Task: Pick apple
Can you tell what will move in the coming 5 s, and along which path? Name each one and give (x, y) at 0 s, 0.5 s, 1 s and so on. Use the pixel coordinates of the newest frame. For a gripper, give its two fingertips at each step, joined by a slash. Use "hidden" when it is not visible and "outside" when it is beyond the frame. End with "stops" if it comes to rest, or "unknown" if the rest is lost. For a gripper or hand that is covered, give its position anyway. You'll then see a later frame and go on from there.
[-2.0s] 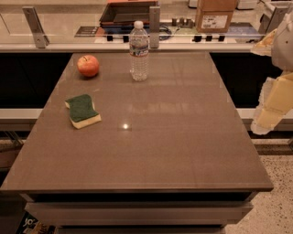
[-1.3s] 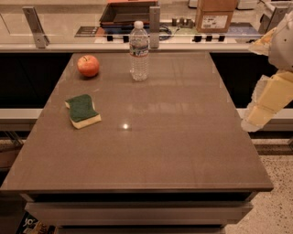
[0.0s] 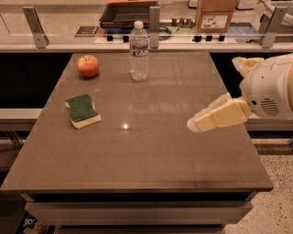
robot gripper: (191, 126)/(235, 61) (189, 120)/(236, 56) (183, 116)/(231, 53) (156, 109)/(206, 49) (133, 100)/(186, 46) (115, 93)/(169, 44) (100, 88)/(152, 44) (93, 88)/(143, 45) (85, 87)/(134, 46) (78, 86)/(124, 48) (72, 86)/(114, 49)

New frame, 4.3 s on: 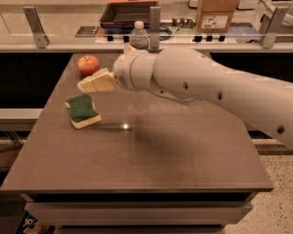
robot gripper: (80, 86)/(128, 47) (74, 86)/(117, 49) (69, 84)/(109, 49) (67, 82)/(106, 49) (66, 80)/(103, 49) (68, 78)/(102, 50) (73, 75)/(101, 51) (73, 76)/(101, 52) (72, 79)/(100, 53) (75, 74)/(95, 57) (76, 71)/(93, 58)

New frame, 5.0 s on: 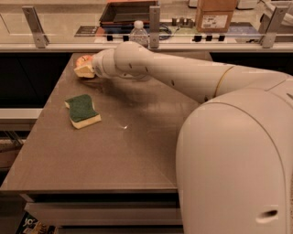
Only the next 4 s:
red apple: (87, 66) (87, 64) (87, 63) (87, 59) (87, 50) (86, 43) (84, 37) (83, 31) (81, 22)
robot gripper: (76, 71)/(93, 58) (76, 70)/(93, 57) (77, 68)/(94, 55) (77, 65)/(94, 51) (77, 57)/(93, 42) (76, 50)/(92, 34) (75, 45)/(91, 28) (74, 40)/(89, 21) (72, 33)/(87, 11)

